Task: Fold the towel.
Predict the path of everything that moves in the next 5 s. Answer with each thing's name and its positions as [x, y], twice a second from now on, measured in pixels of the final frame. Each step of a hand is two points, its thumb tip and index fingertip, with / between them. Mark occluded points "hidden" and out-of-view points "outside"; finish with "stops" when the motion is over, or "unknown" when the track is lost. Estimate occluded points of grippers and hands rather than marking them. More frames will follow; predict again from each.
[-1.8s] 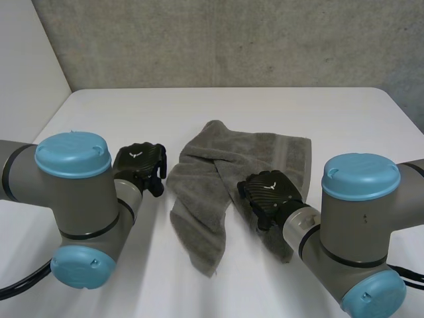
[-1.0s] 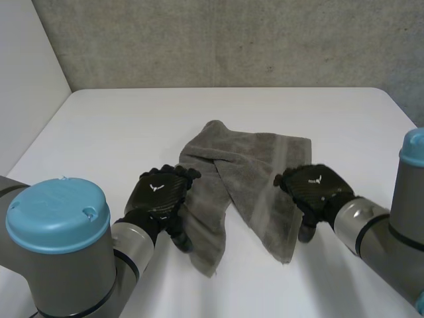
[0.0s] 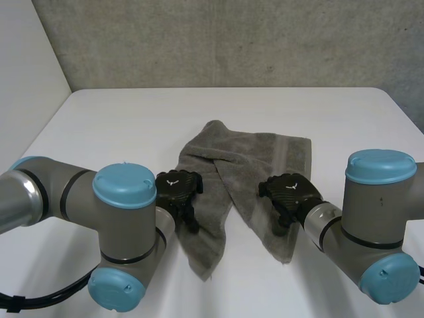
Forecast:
left hand: [195, 230]/[200, 192] [192, 216]/[197, 195] [178, 189]/[182, 170] [169, 183]/[173, 168] [168, 185]/[172, 169] [169, 187]/[173, 171] [169, 188]/[174, 172] [170, 191]/[175, 174] [171, 193]/[176, 176] stops
right hand: [280, 232]/[262, 195] [279, 231]/[266, 209] [282, 227]/[270, 210] [281, 259]/[258, 221] [281, 258]/[258, 222] [283, 244]/[265, 216] [287, 236]/[272, 213] [290, 252]/[269, 219] [293, 268]/[267, 226] [290, 259]/[268, 221] [287, 249]/[270, 217]

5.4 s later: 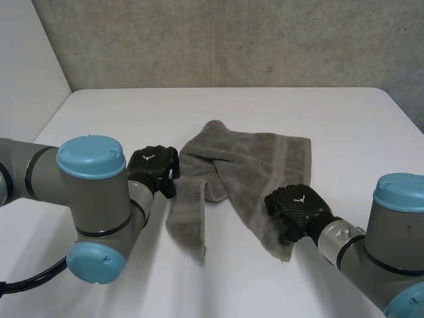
gray towel: [240, 183] [240, 183] [240, 183] [240, 183] [240, 182] [239, 179] [256, 147] [256, 157] [251, 179] [246, 200] [248, 160]
left hand: [172, 195]/[176, 178] [171, 194]/[176, 177] [171, 194]/[176, 177] [171, 195]/[176, 178] [172, 196]/[176, 179] [172, 196]/[176, 179] [149, 137]/[156, 120] [145, 135]/[151, 113] [146, 151]/[151, 124] [147, 166]/[152, 134] [132, 90]/[135, 73]
right hand: [285, 241]/[271, 213] [290, 246]/[270, 213] [296, 253]/[269, 213] [291, 260]/[264, 214] [286, 254]/[261, 209] [285, 230]/[266, 201] [322, 122]/[304, 88] [331, 115]/[314, 83] [330, 140]/[316, 112] [329, 164]/[317, 142] [342, 103]/[332, 76]

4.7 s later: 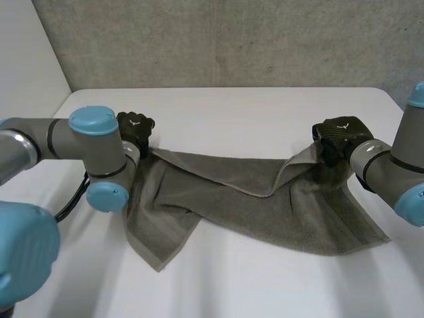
gray towel: [246, 200] [250, 133] [241, 115] [240, 150] [226, 165] [241, 179] [247, 194] [249, 197] [251, 196] [253, 196] [254, 191]
left hand: [144, 155]/[150, 136] [124, 46]/[126, 30] [138, 81]/[142, 67] [140, 135]/[144, 123] [119, 183]/[125, 163] [90, 195]/[100, 170] [124, 167]/[131, 146] [136, 167]/[145, 141] [139, 177]/[150, 143] [142, 186]/[156, 145] [135, 187]/[148, 146]
right hand: [329, 163]/[317, 141] [351, 62]/[342, 32] [333, 107]/[321, 81] [328, 128]/[316, 104] [342, 175]/[327, 151] [386, 188]/[365, 160] [379, 202]/[363, 176] [372, 213]/[357, 186] [370, 223]/[354, 193] [367, 233]/[351, 199] [380, 240]/[368, 214]

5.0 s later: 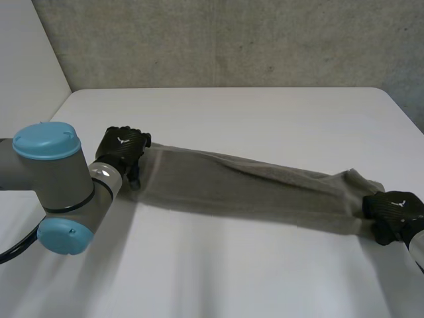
gray towel: [254, 191] [281, 193] [254, 194] [237, 195] [235, 196] [235, 196] [235, 196] [229, 192] [227, 192] [226, 192] [212, 188]
left hand: [135, 187]/[148, 146] [131, 180]/[142, 138] [131, 180]/[142, 137] [131, 180]/[141, 136] [146, 177]/[158, 131] [204, 211]/[226, 161] [211, 218]/[227, 171] [176, 195]/[182, 157] [170, 186]/[174, 148] [164, 177]/[166, 140] [148, 171]/[148, 127]
right hand: [380, 240]/[368, 214] [419, 156]/[407, 129] [281, 190]/[264, 163] [189, 223]/[161, 195] [241, 209]/[208, 164] [303, 232]/[276, 176] [301, 237]/[279, 198] [296, 233]/[274, 199] [298, 233]/[277, 200] [299, 233]/[281, 200] [243, 202]/[224, 172]

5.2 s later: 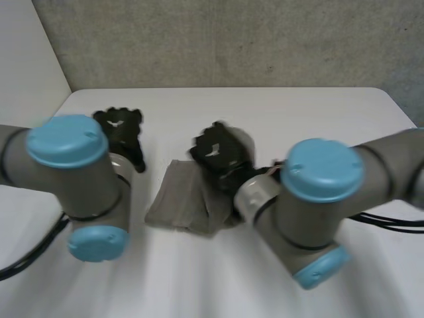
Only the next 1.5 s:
gray towel: [205, 186] [197, 195] stops
left hand: [141, 169]/[140, 121] [120, 166]/[116, 123] [171, 201]/[178, 157] [168, 178]/[174, 128]
right hand: [215, 187]/[195, 158] [187, 210]/[150, 162] [225, 204]/[207, 152] [256, 162]/[244, 103]

